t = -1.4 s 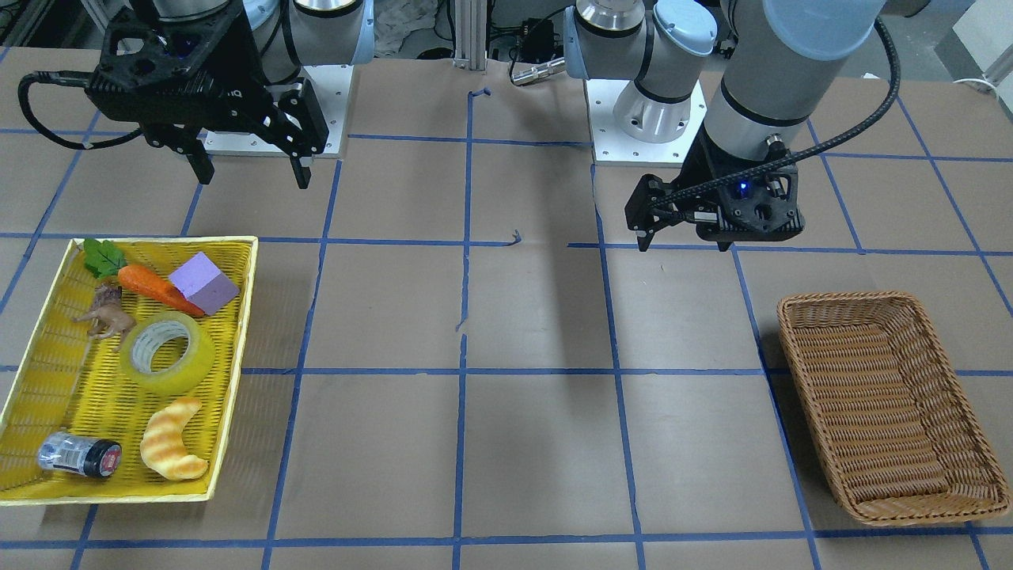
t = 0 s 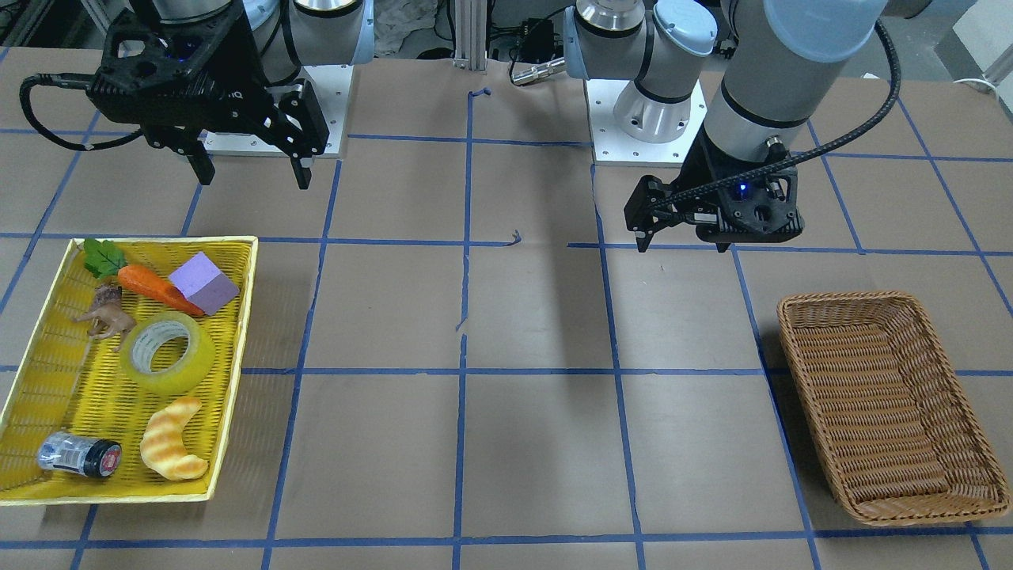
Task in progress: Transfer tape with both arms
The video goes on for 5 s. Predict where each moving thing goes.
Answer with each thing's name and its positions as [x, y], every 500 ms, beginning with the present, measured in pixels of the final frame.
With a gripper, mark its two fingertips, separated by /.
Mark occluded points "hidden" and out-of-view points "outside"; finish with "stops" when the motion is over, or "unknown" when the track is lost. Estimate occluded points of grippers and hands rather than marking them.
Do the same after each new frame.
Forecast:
yellow tape roll: [166, 353] [166, 353] [166, 353] [166, 353] [166, 353] [166, 353] [167, 348] [169, 342] [172, 345] [184, 350] [348, 358]
robot's right gripper: [303, 185]/[214, 181] [304, 186]/[215, 182] [303, 184]/[216, 181] [243, 210]/[155, 203] [123, 304]/[45, 302] [150, 350]/[86, 353] [162, 341]/[127, 344] [144, 343]/[129, 345] [103, 349]/[87, 351] [209, 350]/[193, 351] [375, 347]/[361, 346]

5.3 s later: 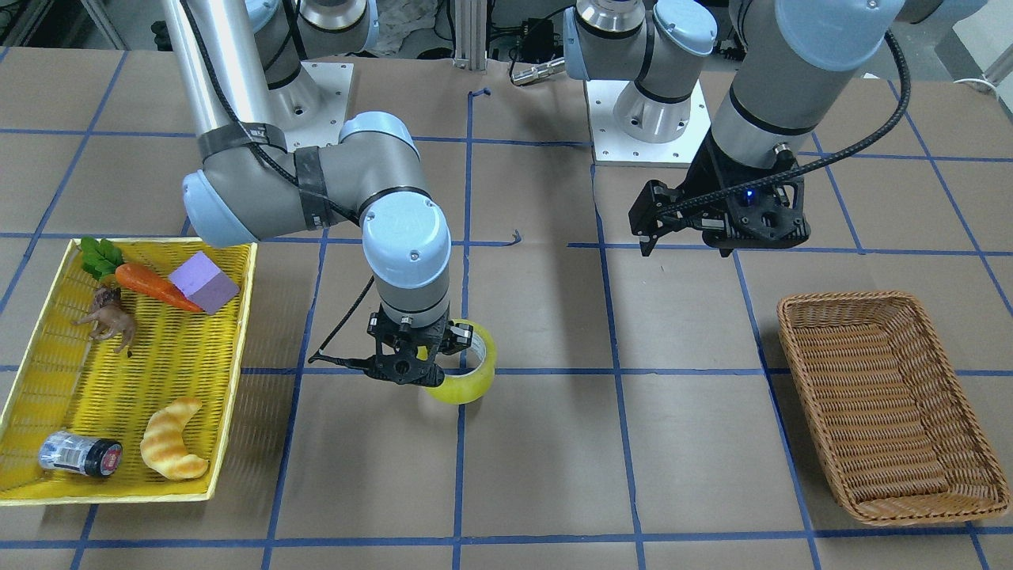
yellow tape roll: [459, 363] [460, 366] [461, 369] [462, 372] [462, 372] [462, 372] [462, 372] [462, 372] [480, 371] [515, 369] [550, 367]
robot's left gripper: [717, 252]/[646, 252] [717, 252]/[646, 252] [711, 247]/[641, 247] [661, 254]/[593, 255] [577, 287]/[511, 286] [533, 330]/[472, 328] [523, 349]/[465, 348] [520, 363]/[464, 362] [502, 370]/[475, 369] [497, 369]/[484, 368] [562, 371]/[549, 370]
robot's right gripper: [430, 353]/[417, 351] [442, 361]/[428, 359] [445, 353]/[382, 346] [354, 258]/[275, 253] [269, 201]/[184, 197] stops

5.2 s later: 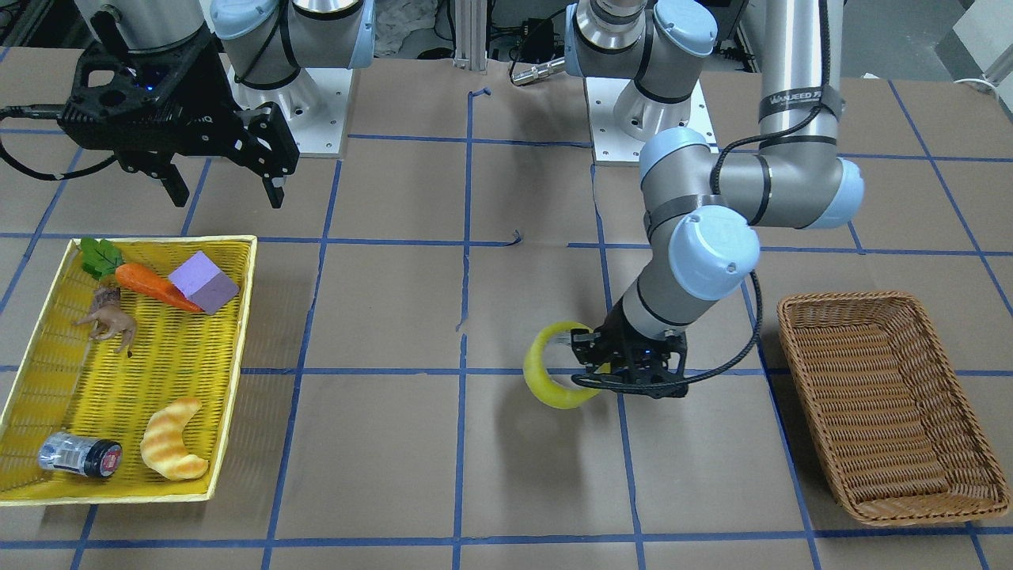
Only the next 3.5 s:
yellow tape roll: [564, 366] [698, 362] [762, 367] [813, 374] [864, 381] stops
robot's left gripper: [598, 370]/[585, 369] [733, 366]/[719, 365] [859, 354]/[845, 353] [902, 365]/[888, 363] [903, 386]/[889, 384] [946, 395]/[889, 389] [890, 378]/[823, 379] [786, 309]/[718, 310]

